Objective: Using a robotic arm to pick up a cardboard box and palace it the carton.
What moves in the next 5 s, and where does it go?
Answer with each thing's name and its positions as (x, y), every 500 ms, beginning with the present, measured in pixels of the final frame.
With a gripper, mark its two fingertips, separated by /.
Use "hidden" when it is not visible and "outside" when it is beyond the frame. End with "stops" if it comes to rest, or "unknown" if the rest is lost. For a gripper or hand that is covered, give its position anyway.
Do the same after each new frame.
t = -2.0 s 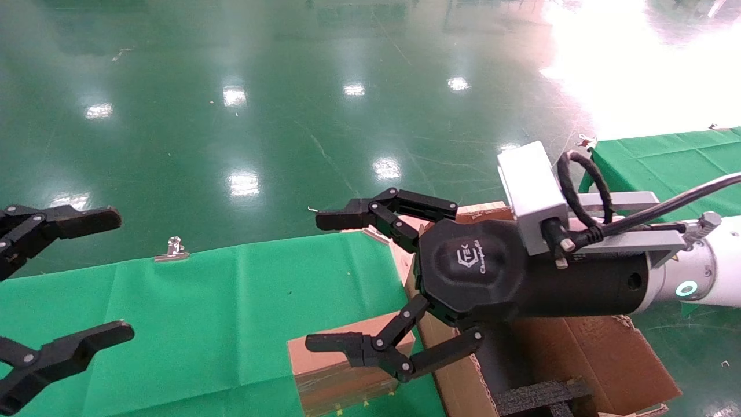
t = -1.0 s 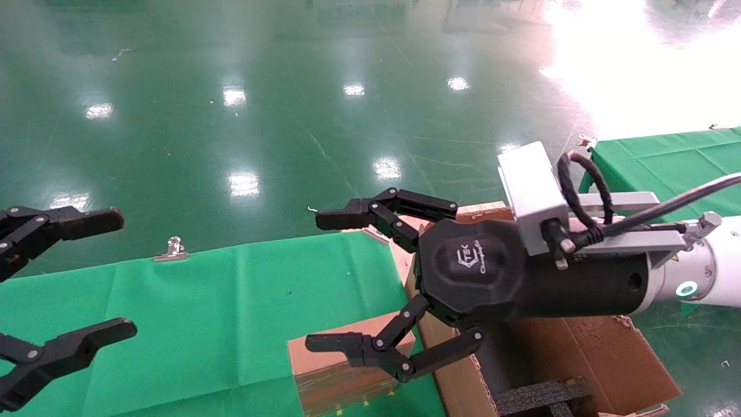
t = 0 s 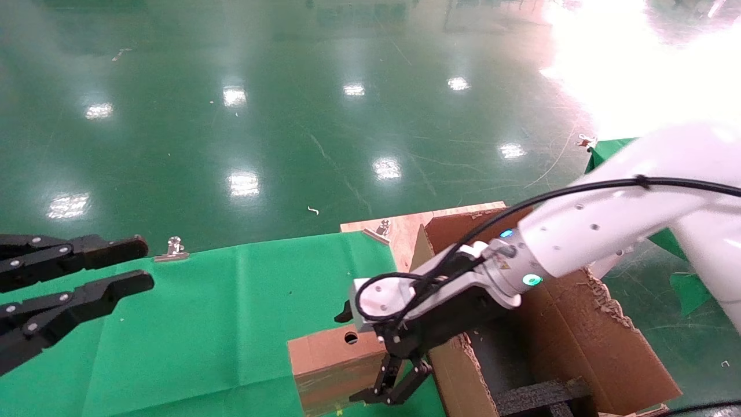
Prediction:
small brown cardboard box: (350, 366) (350, 366) (350, 366) (350, 367) (352, 346) (350, 240) (369, 185) (464, 183) (536, 228) (550, 255) (549, 289)
robot's left gripper: (57, 297)/(52, 259) (59, 282)/(57, 272) (59, 285)/(56, 268) (55, 306)/(47, 253) (41, 331)/(30, 239) (33, 342)/(21, 235) stops
robot's right gripper: (353, 394)/(339, 332) (369, 383)/(347, 329) (369, 381)/(346, 329) (364, 378)/(346, 337) (357, 348)/(349, 328) (355, 222)/(351, 206) (378, 168)/(374, 152) (475, 165)/(473, 150) (552, 216)/(551, 203) (567, 242)/(566, 230) (547, 259)/(550, 250)

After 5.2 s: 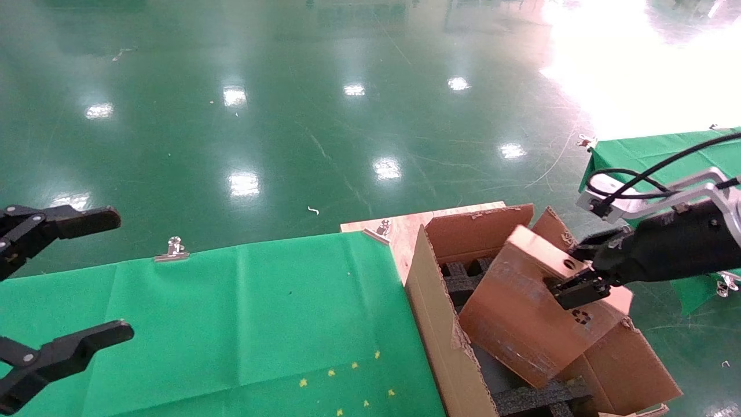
small brown cardboard box: (545, 305) (558, 304) (572, 304) (585, 303) (582, 309) (572, 319) (562, 327) (552, 335) (547, 337) (546, 336) (537, 339)
robot's right gripper: (552, 272)/(557, 265) (577, 277)/(585, 273) (579, 276)/(588, 272) (583, 280)/(592, 276) (581, 286)/(590, 284) (572, 301)/(580, 298) (558, 315)/(566, 312) (549, 327)/(557, 325) (542, 332)/(550, 331) (542, 324)/(556, 321) (529, 294)/(557, 286)

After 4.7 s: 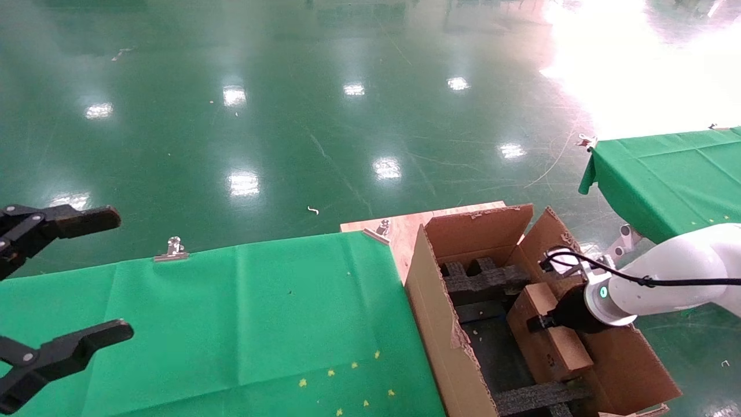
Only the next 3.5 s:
small brown cardboard box: (549, 336) (529, 341) stops
robot's right gripper: (540, 316)/(559, 311) (511, 270)/(543, 262) (440, 229)/(477, 218) (420, 228)/(456, 215) (377, 256)/(409, 233) (332, 287)/(357, 248) (303, 314)/(319, 251) (308, 333)/(313, 239)

